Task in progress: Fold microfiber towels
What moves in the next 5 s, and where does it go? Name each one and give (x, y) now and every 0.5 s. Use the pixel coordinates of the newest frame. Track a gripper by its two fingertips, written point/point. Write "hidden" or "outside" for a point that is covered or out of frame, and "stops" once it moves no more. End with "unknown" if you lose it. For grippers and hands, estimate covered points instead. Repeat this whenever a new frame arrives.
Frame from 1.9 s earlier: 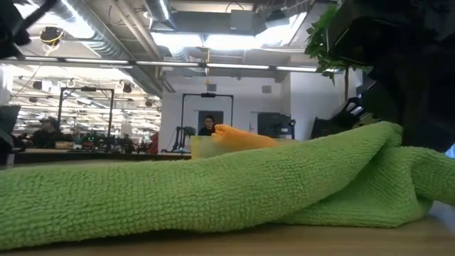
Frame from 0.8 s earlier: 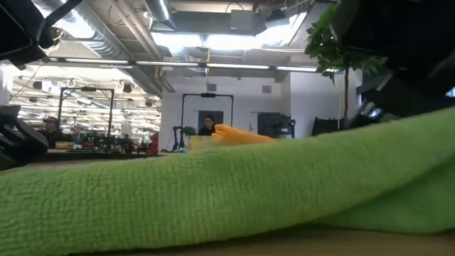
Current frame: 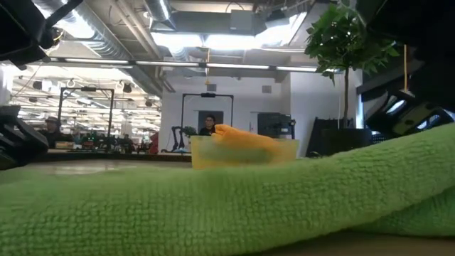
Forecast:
green microfiber towel: (231, 198) (227, 146) (224, 142) (233, 164) (240, 171) stops
robot's left gripper: outside outside (90, 74)/(90, 74) (136, 133)/(136, 133) (159, 143)/(160, 145) (169, 105)/(170, 106) (207, 48)/(206, 41) (159, 2)/outside (138, 7)/outside outside outside
robot's right gripper: outside outside (371, 84)/(371, 84) (330, 152)/(330, 152) (324, 161)/(325, 160) (305, 121)/(308, 118) (256, 37)/(252, 44) (323, 4)/(318, 10) (362, 21)/(356, 26) (366, 19)/(360, 24) (366, 19)/(360, 24)

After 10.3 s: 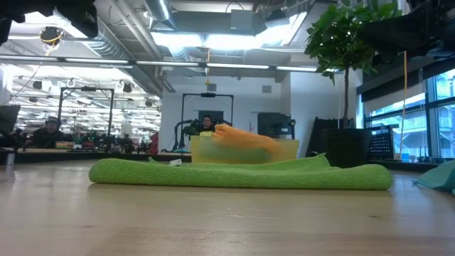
robot's left gripper: outside outside outside outside outside outside outside (229, 15)/(231, 5) (230, 11)/(231, 1) (231, 5)/outside outside
robot's right gripper: (366, 19)/(360, 24) (366, 19)/(360, 24) (366, 27)/(360, 32) (366, 16)/(360, 21) outside outside (341, 34)/(336, 40) (317, 42)/(315, 48) (280, 11)/(277, 19) (271, 7)/(261, 38) (286, 6)/(268, 33)

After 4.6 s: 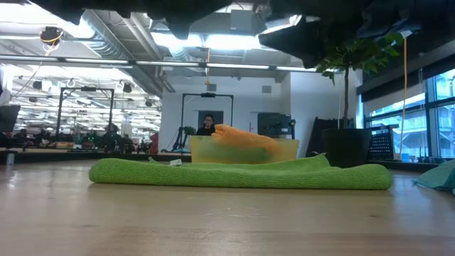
green microfiber towel: (241, 174) (241, 174) (241, 174) (241, 174) (241, 174) (241, 174) (239, 173) (234, 174) (241, 178) (246, 182) (246, 182)
robot's left gripper: outside outside (232, 54)/(228, 41) (211, 105)/(210, 104) (206, 113)/(206, 113) (191, 154)/(191, 154) (172, 174)/(172, 174) (161, 181)/(161, 181) (162, 161)/(161, 160) (194, 129)/(193, 127) (196, 127)/(195, 126)
robot's right gripper: outside/(259, 31) (280, 33)/(268, 54) (269, 89)/(264, 101) (282, 120)/(277, 128) (309, 119)/(299, 127) (346, 158)/(345, 159) (353, 180)/(353, 180) (333, 176)/(333, 176) (343, 171)/(343, 170) (327, 127)/(326, 127) (330, 136)/(308, 128)

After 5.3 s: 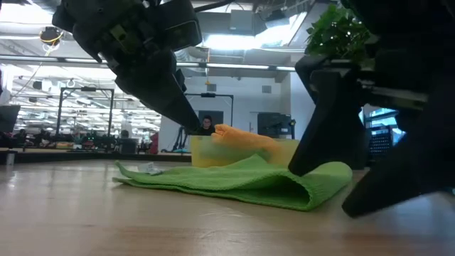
green microfiber towel: (246, 182) (246, 183) (247, 177) (250, 163) (255, 154) (255, 155) (255, 156) (249, 151) (242, 144) (237, 148) (233, 160)
robot's left gripper: (197, 126)/(196, 125) (201, 124)/(200, 123) (198, 123)/(196, 122) (181, 127)/(166, 128) (148, 159)/(118, 172) (150, 173)/(128, 194) (126, 187)/(125, 188) (107, 119)/(107, 119) (134, 80)/(134, 80) (162, 135)/(162, 135) (161, 133)/(161, 133)
robot's right gripper: (351, 199)/(296, 165) (334, 238)/(297, 202) (312, 198)/(310, 196) (288, 108)/(288, 108) (283, 87)/(283, 87) (284, 96)/(284, 96) (290, 102)/(290, 102) (348, 88)/(348, 88) (332, 71)/(332, 71) (307, 114)/(307, 114) (283, 124)/(283, 124)

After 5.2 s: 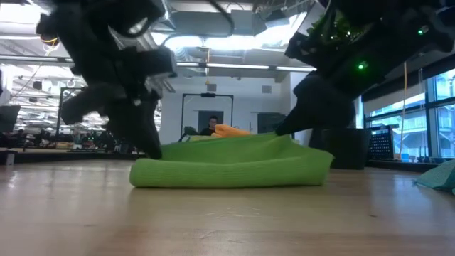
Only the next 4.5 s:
green microfiber towel: (232, 164) (230, 169) (227, 170) (229, 171) (230, 172) (231, 172) (231, 172) (232, 172) (227, 173) (235, 134)
robot's left gripper: (158, 157)/(158, 157) (167, 158)/(166, 160) (175, 123)/(175, 126) (158, 141)/(151, 143) (153, 139)/(145, 141) (154, 145)/(141, 149) (163, 146)/(144, 157) (167, 166)/(154, 183) (146, 178)/(146, 178) (177, 87)/(177, 87)
robot's right gripper: (280, 129)/(280, 129) (278, 141)/(280, 139) (290, 126)/(293, 121) (304, 166)/(304, 161) (301, 133)/(300, 131) (315, 153)/(309, 147) (316, 168)/(299, 152) (315, 196)/(304, 177) (315, 185)/(314, 184) (306, 115)/(306, 115)

